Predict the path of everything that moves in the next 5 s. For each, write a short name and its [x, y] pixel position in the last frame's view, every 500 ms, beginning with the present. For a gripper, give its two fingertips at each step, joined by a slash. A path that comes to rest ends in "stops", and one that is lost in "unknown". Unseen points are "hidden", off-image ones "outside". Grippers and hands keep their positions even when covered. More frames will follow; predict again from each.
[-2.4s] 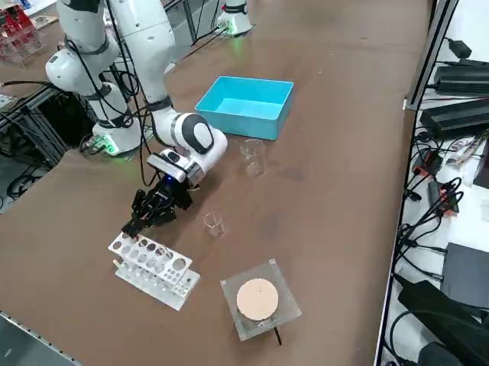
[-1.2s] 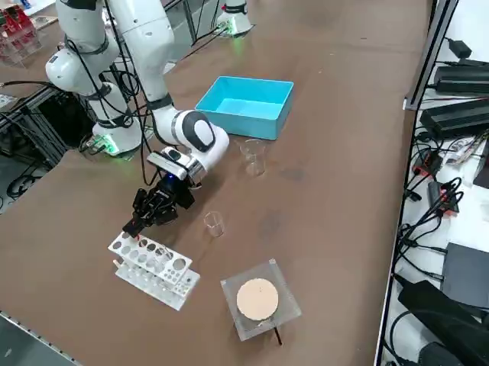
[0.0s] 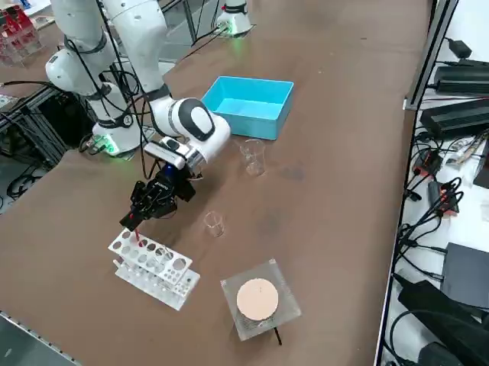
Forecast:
red plastic spoon: [139, 239] [136, 236] [134, 232] [142, 218] [154, 201] [175, 198] [196, 196] [212, 196] [212, 201] [212, 207] [212, 211]
gripper: [126, 227]/[127, 227] [125, 225]/[125, 225] [120, 218]/[120, 219] [117, 212]/[118, 213] [139, 186]/[140, 187] [166, 174]/[167, 174] [192, 182]/[193, 183] [201, 185]/[202, 185] [202, 194]/[203, 195] [201, 198]/[202, 198] [200, 201]/[200, 202]

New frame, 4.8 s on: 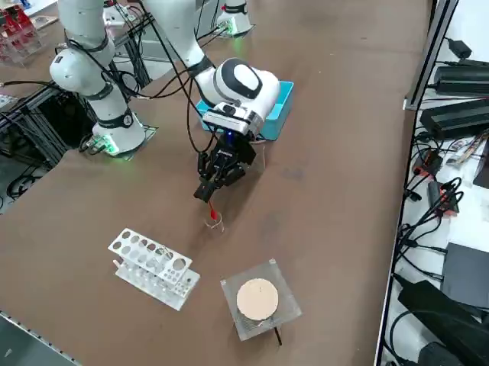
red plastic spoon: [212, 210] [212, 213] [213, 216] [214, 220] [210, 224] stops
gripper: [200, 199]/[201, 200] [199, 202]/[200, 203] [200, 206]/[201, 207] [199, 207]/[203, 210] [193, 201]/[214, 211] [191, 190]/[218, 204] [196, 151]/[227, 168] [217, 118]/[254, 131] [220, 115]/[259, 121] [223, 90]/[258, 82] [225, 78]/[248, 61]

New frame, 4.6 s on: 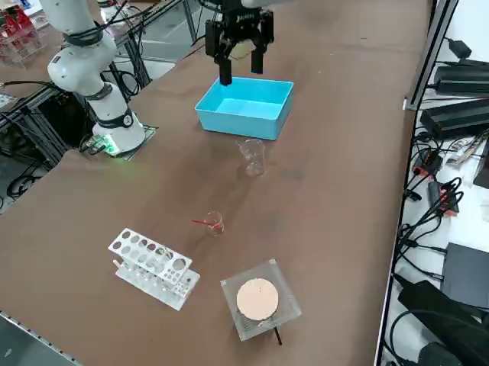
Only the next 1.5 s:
gripper: [225, 86]/[257, 75] [225, 74]/[247, 55] [226, 46]/[244, 28] [209, 41]/[225, 23]

